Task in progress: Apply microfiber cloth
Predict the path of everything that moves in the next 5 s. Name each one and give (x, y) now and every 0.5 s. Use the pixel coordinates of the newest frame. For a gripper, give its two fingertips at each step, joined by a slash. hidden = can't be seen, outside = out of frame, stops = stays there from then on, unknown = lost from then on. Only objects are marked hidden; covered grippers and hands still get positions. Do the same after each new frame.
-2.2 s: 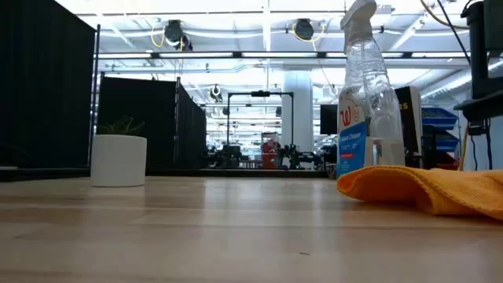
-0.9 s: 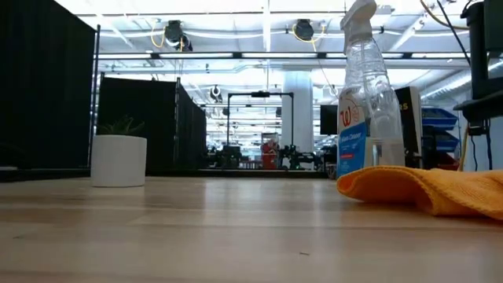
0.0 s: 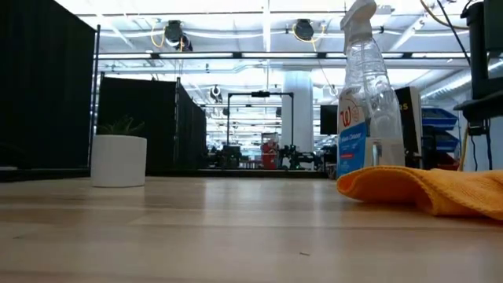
teal tablet: hidden hidden (275, 4) (275, 9) (276, 17) (285, 29) (288, 31) (291, 31) (303, 37) (327, 57) (333, 73)
left gripper: outside outside outside (280, 18)/(275, 18) (279, 37)/(274, 35) (289, 53)/(284, 51) (293, 54)/(288, 52) (296, 53)/(291, 51) (310, 60)/(304, 59) (331, 81)/(326, 79) (338, 96)/(333, 94)
right gripper: outside outside outside outside (385, 0)/(376, 4) (391, 8)/(377, 32) (384, 14)/(373, 41) (372, 16)/(366, 41) (357, 17)/(352, 43) (349, 23)/(332, 45) (349, 24)/(333, 43)

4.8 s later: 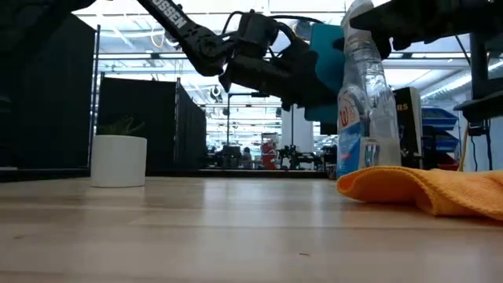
teal tablet: (333, 73) (332, 72) (329, 55) (313, 47) (309, 44) (321, 30) (336, 13) (372, 21) (396, 51) (358, 33) (295, 93)
glass cleaner spray bottle: (366, 106) (369, 106) (368, 106) (392, 106) stops
left gripper: (338, 97)/(333, 94) (338, 96)/(333, 94) (340, 82)/(334, 79) (315, 72)/(310, 71) (310, 69)/(304, 67) (319, 44)/(312, 43) (330, 12)/(322, 12) (385, 25)/(375, 27) (405, 85)/(393, 85) (362, 59)/(352, 60) (298, 117)/(289, 116)
right gripper: (350, 23)/(332, 44) (347, 25)/(334, 41) (347, 27)/(335, 44) (371, 24)/(372, 39) (412, 5)/(394, 36) outside outside outside outside outside (486, 187)/(475, 181)

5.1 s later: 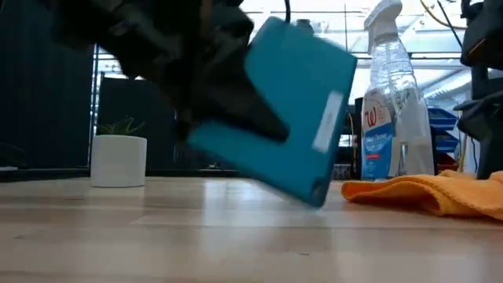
teal tablet: (283, 110) (266, 126) (273, 141) (266, 159) (264, 189) (267, 211) (273, 217) (274, 217) (280, 216) (287, 215) (287, 215)
orange microfiber cloth: (436, 194) (439, 189) (446, 189) (446, 189) (449, 189) (444, 170) (388, 131) (322, 136) (335, 169) (345, 146) (329, 146)
left gripper: (286, 135)/(277, 134) (251, 137)/(244, 134) (269, 146)/(259, 148) (268, 153)/(216, 175) (243, 168)/(201, 178) (217, 169)/(192, 171) (198, 170)/(193, 167) (208, 196)/(211, 190) (228, 203)/(231, 197) stops
right gripper: (486, 187)/(475, 181) (491, 185)/(464, 169) (472, 185)/(464, 179) (472, 185)/(464, 179) (472, 185)/(464, 179) (464, 160)/(457, 154) (403, 106)/(398, 100) (298, 125)/(294, 118) (280, 187)/(277, 181) (311, 151)/(307, 144) (272, 136)/(266, 129)

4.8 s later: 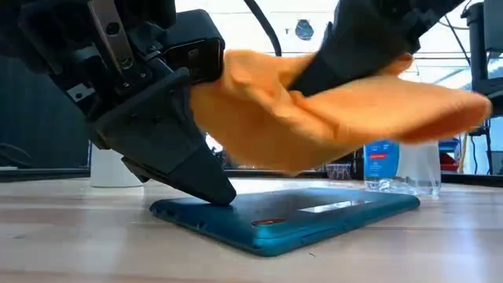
teal tablet: (287, 215) (287, 215) (277, 213) (268, 211) (263, 210) (265, 209) (263, 209) (260, 209) (268, 210) (281, 211) (257, 214)
orange microfiber cloth: (329, 112) (330, 197) (323, 172) (317, 148) (315, 148) (324, 167) (352, 122) (383, 154) (384, 184) (364, 180) (326, 176)
left gripper: (226, 201)/(231, 195) (226, 201)/(231, 195) (222, 202)/(227, 196) (218, 202)/(224, 196) (218, 202)/(224, 196) (222, 201)/(228, 195) (216, 200)/(222, 194) (188, 188)/(193, 183) (176, 199)/(182, 193) (187, 212)/(194, 205) (208, 199)/(215, 192)
right gripper: (294, 96)/(288, 89) (239, 195)/(233, 189) (258, 171)/(253, 165) (278, 147)/(272, 141) (288, 144)/(283, 138) (293, 159)/(287, 152) (327, 115)/(322, 109) (373, 155)/(367, 150) (366, 191)/(361, 186) (331, 187)/(327, 182) (299, 182)/(294, 176)

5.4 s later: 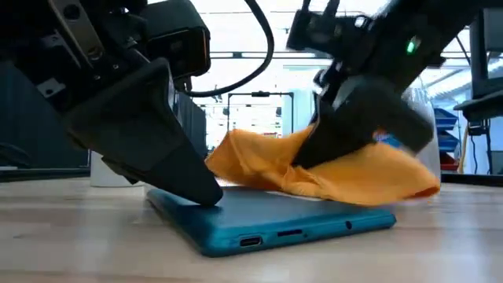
teal tablet: (259, 215) (253, 215) (251, 215) (262, 215) (266, 215) (266, 216) (266, 216) (262, 216) (261, 216) (266, 216) (272, 216)
orange microfiber cloth: (324, 165) (360, 98) (354, 88) (318, 148) (350, 204) (340, 189) (330, 173) (407, 130) (483, 171) (499, 188) (498, 191)
left gripper: (212, 203)/(219, 196) (195, 141)/(200, 135) (233, 134)/(236, 129) (248, 187)/(250, 182) (248, 192)/(250, 187) (248, 192)/(250, 187) (248, 193)/(250, 188) (254, 93)/(249, 88) (172, 85)/(168, 79) (150, 145)/(153, 138) (149, 214)/(159, 207)
right gripper: (298, 169)/(292, 164) (356, 91)/(350, 85) (351, 69)/(343, 61) (253, 129)/(246, 119) (259, 200)/(254, 192) (274, 190)/(269, 183) (289, 181)/(284, 175) (418, 106)/(411, 100) outside outside (343, 195)/(324, 159)

